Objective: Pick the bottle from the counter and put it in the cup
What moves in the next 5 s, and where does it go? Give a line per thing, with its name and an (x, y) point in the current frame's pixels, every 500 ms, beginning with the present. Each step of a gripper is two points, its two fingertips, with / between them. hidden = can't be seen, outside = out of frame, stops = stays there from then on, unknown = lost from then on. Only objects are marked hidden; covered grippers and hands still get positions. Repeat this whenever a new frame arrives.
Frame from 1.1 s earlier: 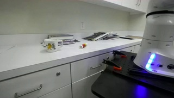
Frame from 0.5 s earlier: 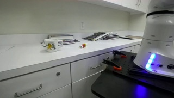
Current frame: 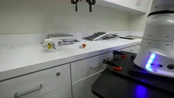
small red and yellow bottle: (83, 46) (83, 46) (83, 46) (83, 46) (83, 46) (80, 43) (74, 36) (70, 28) (61, 27) (53, 30) (49, 33)
gripper: (90, 12)/(77, 11) (85, 26)/(75, 27) (88, 35)/(80, 36) (87, 42)/(79, 43) (87, 46)/(81, 47) (83, 46)/(80, 46) (75, 35)/(72, 35) (71, 29)/(68, 29) (63, 28)/(60, 28) (53, 32)/(50, 32) (51, 36)/(47, 36)

